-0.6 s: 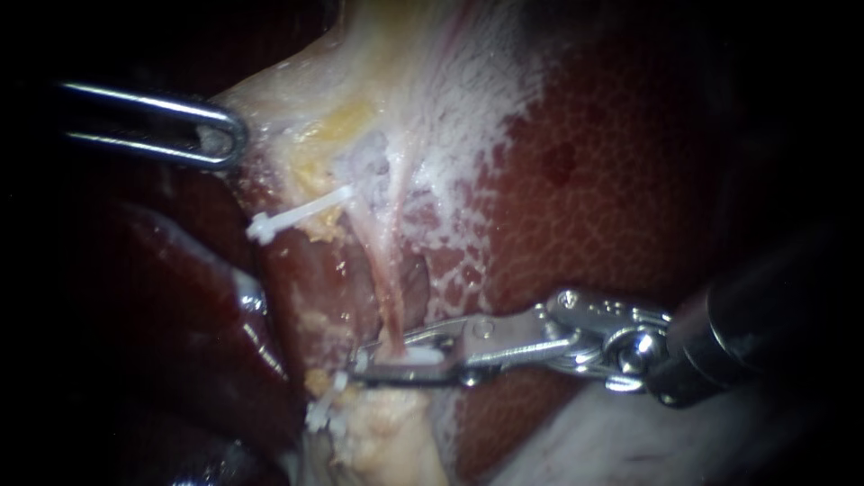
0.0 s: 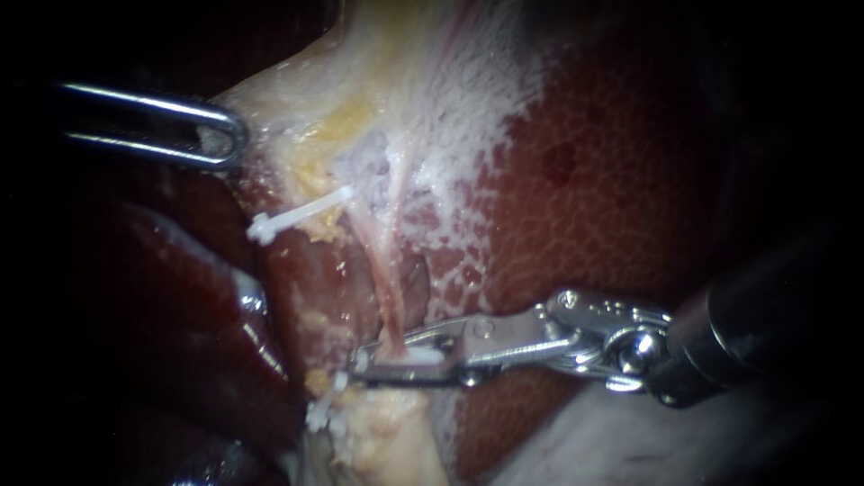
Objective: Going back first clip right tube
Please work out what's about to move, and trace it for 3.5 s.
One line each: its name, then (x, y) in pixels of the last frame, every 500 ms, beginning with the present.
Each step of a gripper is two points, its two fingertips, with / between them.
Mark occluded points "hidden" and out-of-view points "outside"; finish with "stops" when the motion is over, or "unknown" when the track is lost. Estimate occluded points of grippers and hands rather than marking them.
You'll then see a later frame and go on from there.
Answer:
white surgical clip: (398, 358) (397, 357) (395, 357) (394, 356) (395, 356) (401, 357) (424, 359) (428, 359)
white surgical clip: (298, 215) (297, 215) (296, 216) (296, 216) (296, 217) (315, 226) (393, 259) (417, 258)
pale gallbladder tissue: (337, 115) (337, 115) (337, 116) (336, 116) (337, 116) (346, 119) (385, 129) (402, 127)
left gripper: (246, 142)/(242, 135) (244, 142)/(240, 135) (243, 143)/(239, 136) (242, 143)/(238, 137) (242, 145)/(238, 138) (261, 161)/(257, 155) (342, 225)/(337, 218) (369, 229)/(365, 221)
right gripper: (356, 354)/(352, 375) (375, 333)/(377, 380) (394, 313)/(402, 384) (420, 290)/(432, 381) (474, 255)/(487, 350) (517, 227)/(531, 326) stops

